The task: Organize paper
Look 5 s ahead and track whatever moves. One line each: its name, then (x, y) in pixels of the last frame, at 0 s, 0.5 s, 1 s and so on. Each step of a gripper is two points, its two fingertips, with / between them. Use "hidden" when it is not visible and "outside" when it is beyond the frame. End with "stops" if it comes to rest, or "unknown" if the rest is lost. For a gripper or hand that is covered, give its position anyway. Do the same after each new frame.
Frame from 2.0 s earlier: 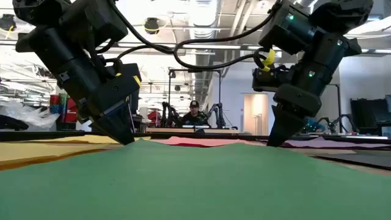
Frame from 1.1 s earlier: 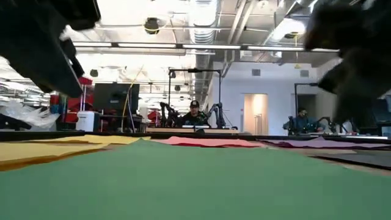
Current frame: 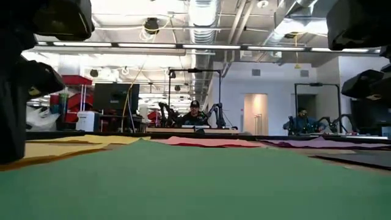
yellow paper sheet: (86, 139) (86, 139) (86, 139) (86, 139) (86, 139) (86, 139) (86, 139) (86, 139) (84, 138) (73, 134) (55, 133)
left gripper: (2, 164)/(22, 159) (0, 171)/(17, 169) (9, 173)/(31, 167) (10, 174)/(32, 169) (18, 171)/(29, 165) (37, 161)/(20, 156) (56, 151)/(11, 146) (72, 144)/(18, 142) (80, 141)/(46, 141) (71, 133)/(67, 131) outside
right gripper: outside outside outside outside outside outside outside (277, 127)/(283, 132) (264, 128)/(270, 133) (264, 130)/(270, 135) (269, 131)/(275, 136)

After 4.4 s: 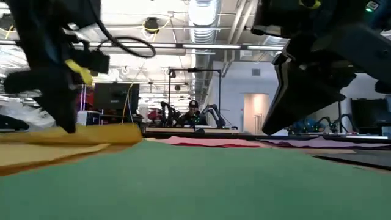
yellow paper sheet: (76, 134) (59, 133) (41, 132) (29, 137) (31, 149) (32, 146) (36, 155) (34, 154) (32, 153) (34, 151) (38, 149)
right gripper: (263, 130)/(269, 135) (268, 131)/(274, 136) (273, 132)/(279, 137) (277, 133)/(283, 137) (277, 133)/(283, 138) (279, 134)/(285, 139) (282, 135)/(289, 140) (283, 135)/(290, 141) (283, 135)/(290, 141) (285, 136)/(292, 142) (287, 137)/(294, 143)

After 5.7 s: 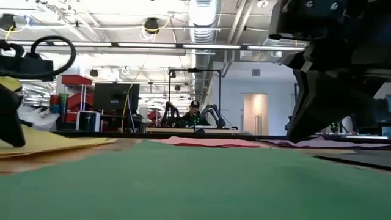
yellow paper sheet: (37, 141) (46, 145) (47, 145) (49, 145) (49, 145) (49, 145) (49, 145) (54, 144) (59, 144) stops
yellow paper stack: (44, 147) (49, 149) (49, 149) (50, 149) (50, 149) (50, 149) (50, 149) (54, 147) (57, 147) stops
left gripper: (22, 146)/(16, 147) (44, 128)/(38, 128) (41, 114)/(36, 114) (38, 100)/(34, 100) outside outside outside outside outside outside outside

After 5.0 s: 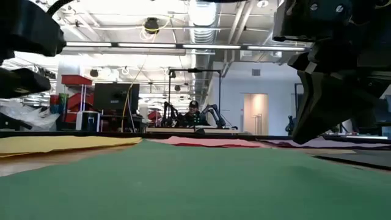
yellow paper sheet: (59, 144) (61, 143) (62, 142) (62, 142) (62, 142) (62, 142) (67, 142) stops
yellow paper stack: (57, 147) (60, 146) (61, 145) (61, 145) (61, 145) (61, 145) (65, 145) stops
left gripper: outside outside (50, 154)/(42, 155) (67, 109)/(62, 107) outside outside (6, 147)/(0, 148) (24, 125)/(17, 126) (38, 105)/(31, 107) (41, 102)/(33, 104) (38, 101)/(30, 103)
right gripper: (293, 139)/(301, 144) (294, 139)/(302, 145) (294, 139)/(302, 145) (296, 139)/(304, 145) (296, 137)/(304, 143) (296, 137)/(303, 143) (296, 137)/(303, 143) (318, 139)/(326, 144) outside outside (390, 160)/(390, 162)

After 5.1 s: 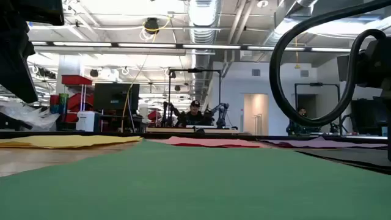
left gripper: (37, 101)/(29, 103) (38, 101)/(29, 103) (42, 99)/(33, 102) (72, 83)/(55, 88) (130, 50)/(95, 58) (160, 53)/(122, 61) (158, 56)/(120, 63) (158, 57)/(119, 63) (158, 57)/(119, 64) (158, 59)/(119, 64) (157, 60)/(118, 64)
right gripper: (390, 160)/(390, 162) outside (372, 137)/(381, 140) (363, 131)/(371, 134) outside outside outside outside outside outside outside

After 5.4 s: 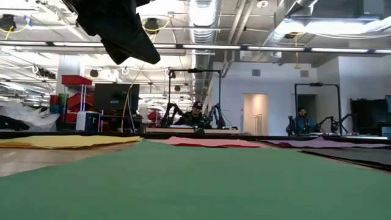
green paper sheet: (197, 182) (197, 182) (197, 182) (197, 182) (197, 182) (197, 182) (191, 181) (185, 179) stops

